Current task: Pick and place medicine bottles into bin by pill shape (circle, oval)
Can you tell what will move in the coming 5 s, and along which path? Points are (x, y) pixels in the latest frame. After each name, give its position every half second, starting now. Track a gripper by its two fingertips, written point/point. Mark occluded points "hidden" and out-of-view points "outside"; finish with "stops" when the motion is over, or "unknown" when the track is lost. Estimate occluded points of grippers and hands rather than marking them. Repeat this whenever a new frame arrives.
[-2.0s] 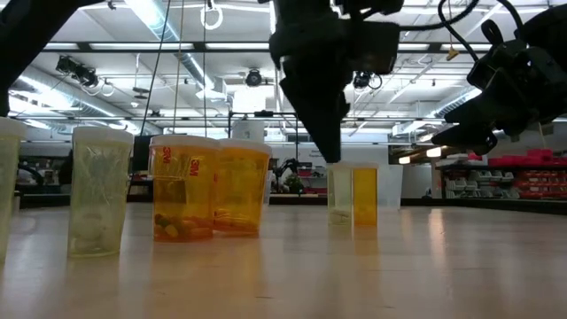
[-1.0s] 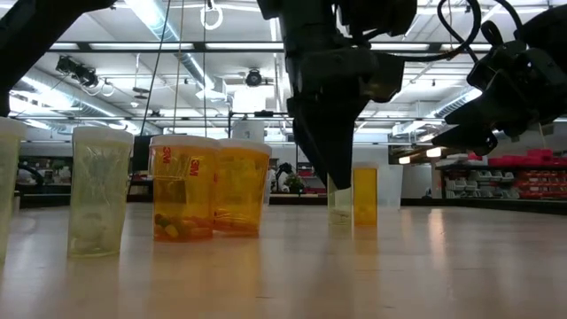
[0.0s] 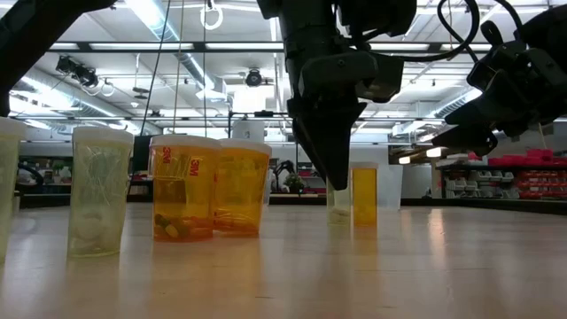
pale yellow pill bottle: (338, 194) (332, 190) (330, 172) (339, 154) (349, 127) (350, 111) (358, 95) (371, 79) (369, 103) (357, 153) (350, 174)
robot's left gripper: (333, 189)/(339, 189) (327, 190)/(331, 190) (325, 168)/(329, 166) (330, 164)/(335, 163) (353, 111)/(359, 109) (347, 112)/(354, 110) (360, 93)/(367, 90) (371, 72)/(377, 69) (370, 106)/(376, 104) (352, 152)/(358, 151) (347, 174)/(353, 173)

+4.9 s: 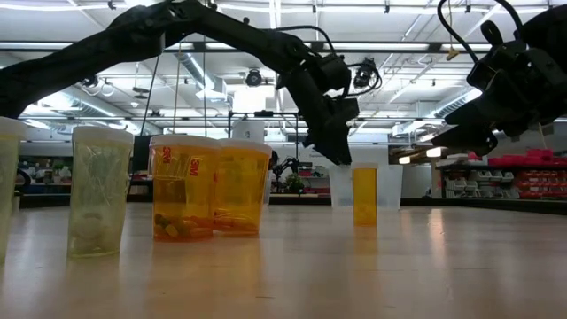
pale yellow pill bottle: (350, 171) (349, 183) (351, 186) stops
robot's left gripper: (346, 168)/(351, 167) (348, 182)/(353, 182) (351, 179)/(352, 180) (352, 177)/(350, 181) (353, 182)/(351, 186) (354, 182)/(351, 186) (356, 182)/(351, 188) (354, 182)/(350, 189) (350, 166)/(346, 173) (357, 129)/(355, 130) (359, 126)/(352, 118)

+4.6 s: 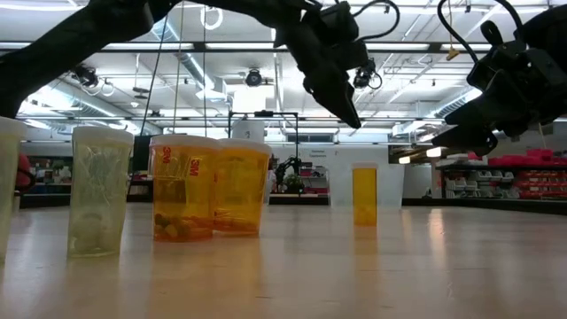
robot's left gripper: (360, 128)/(357, 127) (364, 124)/(356, 117) (305, 116)/(300, 105) (272, 104)/(275, 87) (267, 96)/(303, 71) (245, 123)/(302, 108) (230, 122)/(282, 116) (227, 129)/(279, 125) (220, 159)/(268, 163) (210, 181)/(249, 191) (220, 183)/(245, 189)

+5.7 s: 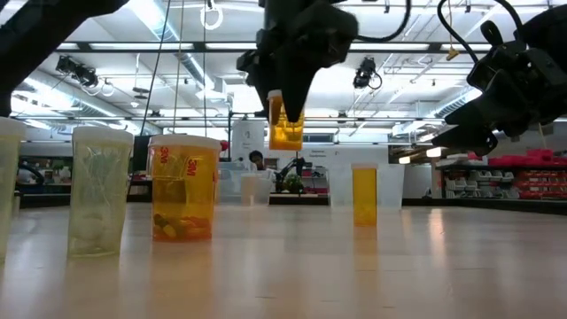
orange pill bottle: (286, 120) (284, 121) (264, 135) (248, 157) (245, 178) (245, 185) stops
robot's left gripper: (272, 125)/(288, 123) (274, 119)/(286, 120) (260, 126)/(271, 130) (230, 154)/(238, 161) (234, 176)/(242, 182) (240, 181)/(251, 185) (233, 179)/(246, 185) (235, 148)/(248, 152) (271, 106)/(282, 102) (280, 72)/(303, 58) (225, 85)/(269, 69)

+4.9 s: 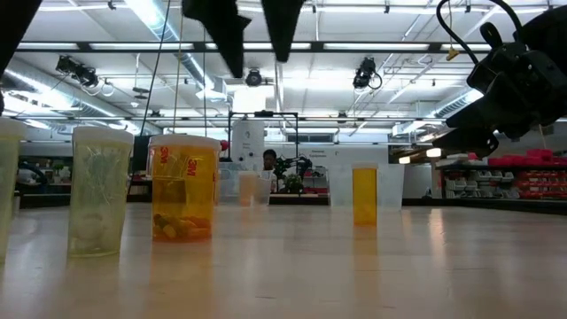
orange pill bottle with 3M tape: (183, 188) (183, 188) (183, 188) (185, 188) (200, 180) (236, 148) (268, 111) (247, 131) (228, 164) (225, 178) (228, 183)
robot's left gripper: (236, 77)/(278, 61) (180, 141)/(236, 129) (156, 185)/(211, 185) (162, 196)/(208, 197) (189, 196)/(218, 197) (240, 144)/(259, 140) (262, 112)/(277, 112) (241, 129)/(254, 132) (223, 162)/(234, 167) (222, 176)/(233, 181) (225, 177)/(236, 182)

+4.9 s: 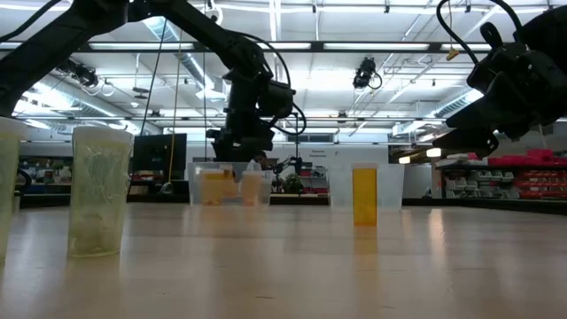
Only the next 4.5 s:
robot's left gripper: (225, 177)/(236, 182) (223, 176)/(237, 183) (238, 146)/(251, 150) (258, 107)/(266, 107) (255, 95)/(255, 87) (229, 102)/(206, 107) (193, 125)/(155, 131) (178, 66)/(138, 58) (154, 52)/(110, 23) (167, 64)/(138, 36)
robot's right gripper: (444, 127)/(433, 149) (444, 127)/(433, 149) (444, 127)/(433, 149) (444, 127)/(433, 149) (444, 128)/(433, 149) (444, 128)/(433, 149) (446, 136)/(428, 141) (433, 83)/(417, 102) (427, 58)/(413, 87) (387, 88)/(379, 111)

